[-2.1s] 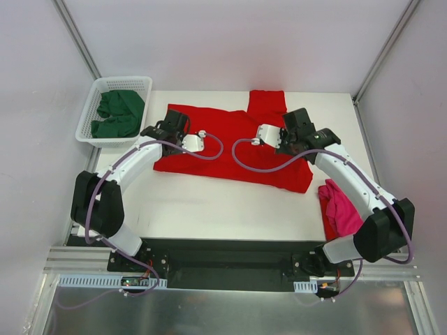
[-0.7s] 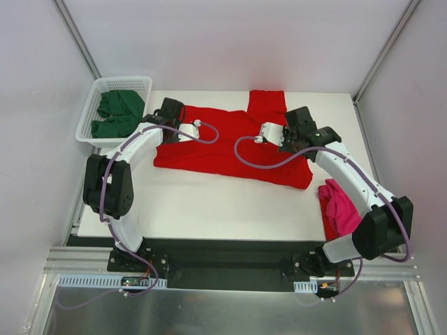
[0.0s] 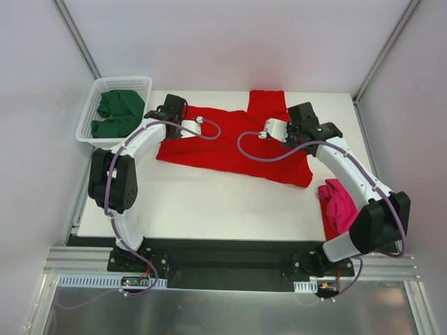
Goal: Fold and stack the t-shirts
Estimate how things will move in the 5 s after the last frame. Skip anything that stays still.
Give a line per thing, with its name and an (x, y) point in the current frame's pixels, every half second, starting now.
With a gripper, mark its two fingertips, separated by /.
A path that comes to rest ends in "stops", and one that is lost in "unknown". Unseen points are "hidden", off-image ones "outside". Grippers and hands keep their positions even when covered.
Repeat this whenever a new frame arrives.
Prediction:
robot's left gripper: (158, 132)/(158, 133) (159, 119)/(161, 141) (162, 123)/(164, 147) (165, 133)/(166, 156) (171, 149)/(171, 171) (173, 158)/(173, 178) (174, 157)/(175, 176) (173, 160)/(174, 180) stops
robot's right gripper: (305, 141)/(305, 141) (306, 141)/(306, 141) (303, 152)/(308, 134) (297, 164)/(302, 149) (293, 197)/(295, 187) (293, 201)/(296, 191) (298, 199)/(301, 189) (295, 193)/(300, 181) (292, 188)/(297, 176) (292, 185)/(297, 172) (297, 186)/(297, 186)

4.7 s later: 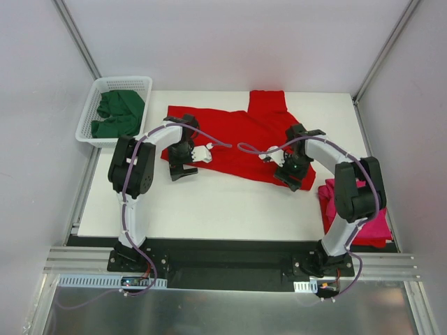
red t-shirt: (241, 140) (242, 142) (248, 147) (249, 148) (249, 148) (246, 152) (244, 157) stops
robot's left gripper: (172, 161)/(174, 180) (172, 161)/(174, 180) (171, 153)/(174, 174) (181, 129)/(186, 150) (179, 145)/(183, 164) (173, 150)/(177, 170) (169, 163)/(174, 183) (173, 160)/(177, 182) (173, 156)/(177, 177) (173, 166)/(175, 178) (174, 172)/(174, 173)
robot's right gripper: (293, 190)/(298, 178) (299, 188)/(299, 188) (308, 193)/(308, 193) (309, 194)/(309, 194) (308, 194)/(308, 194) (308, 194)/(308, 194) (310, 199)/(310, 199) (308, 199)/(308, 199) stops

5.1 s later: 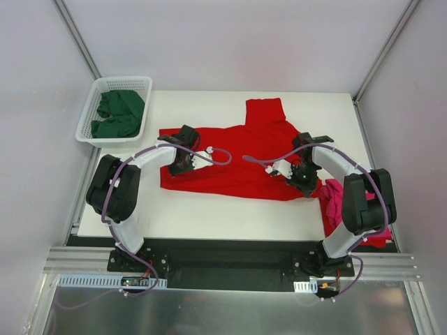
robot's left gripper: (174, 171)/(174, 172) (171, 158)/(171, 159) (165, 152)/(165, 153) (161, 148)/(162, 148) (156, 147)/(156, 148) (150, 151)/(150, 152) stops
robot's right gripper: (306, 196)/(306, 196) (306, 196)/(306, 196) (306, 196)/(306, 196) (306, 196)/(306, 196) (305, 196)/(305, 196) (304, 195)/(304, 195) (297, 187)/(305, 168) (287, 176)/(296, 158) (284, 172)/(286, 169) (283, 164)/(283, 164) (289, 151)/(289, 151)

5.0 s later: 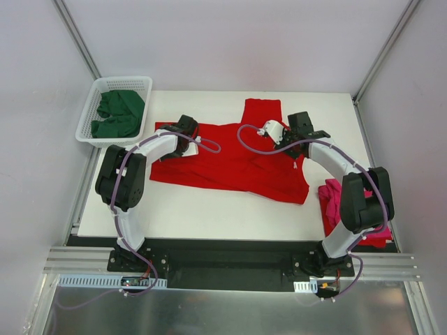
robot's left gripper: (151, 151)/(152, 152) (154, 146)/(154, 147) (157, 141)/(157, 142) (156, 140)/(156, 141) (152, 144)/(153, 145) (147, 145)/(147, 146) (148, 140)/(149, 142) (149, 151)/(150, 154) (155, 174)/(156, 177) (160, 172)/(161, 175) (160, 176)/(160, 179)
robot's right gripper: (289, 151)/(289, 151) (296, 146)/(296, 146) (302, 144)/(302, 144) (303, 137)/(303, 137) (301, 132)/(301, 132) (299, 135)/(299, 135) (299, 136)/(299, 136) (292, 149)/(307, 132) (287, 189)/(299, 172) (285, 192)/(294, 181) (290, 195)/(300, 181)

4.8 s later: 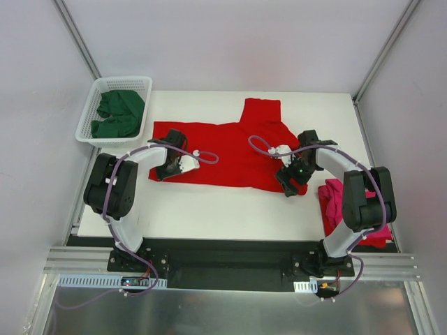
red t-shirt: (234, 150) (232, 152) (231, 153) (231, 157) (230, 167) (231, 175) (233, 180) (232, 182) stops
robot's left gripper: (160, 175)/(161, 178) (158, 180)/(158, 182) (157, 181)/(158, 183) (156, 183)/(157, 186) (154, 200)/(154, 203) (153, 209)/(154, 211) (153, 209)/(154, 211) (152, 202)/(156, 219) (158, 173)/(165, 197) (158, 179)/(166, 201) (154, 179)/(163, 200)
robot's right gripper: (287, 195)/(297, 181) (299, 192)/(306, 183) (304, 191)/(304, 191) (305, 194)/(305, 194) (308, 198)/(308, 198) (310, 209)/(310, 209) (314, 217)/(314, 217) (313, 228)/(316, 212) (300, 189)/(309, 173) (290, 195)/(298, 178) (290, 195)/(298, 177)

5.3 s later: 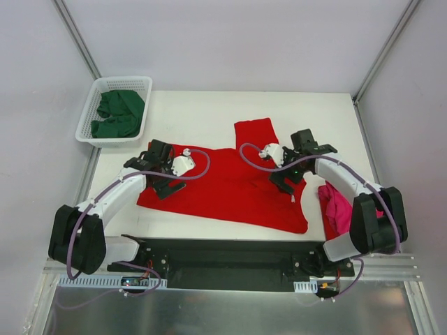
robot's left gripper: (154, 170)/(165, 192) (152, 165)/(164, 187) (151, 156)/(162, 177) (149, 163)/(160, 184) (146, 171)/(158, 191) (144, 170)/(157, 191) (145, 170)/(158, 190) (142, 164)/(158, 184) stops
robot's right gripper: (280, 190)/(288, 172) (270, 170)/(280, 153) (274, 179)/(283, 161) (276, 177)/(285, 159) (274, 171)/(283, 153) (275, 167)/(286, 149) (274, 184)/(277, 178) (270, 192)/(274, 184) (268, 190)/(272, 181) (270, 187)/(270, 187) (266, 170)/(266, 170)

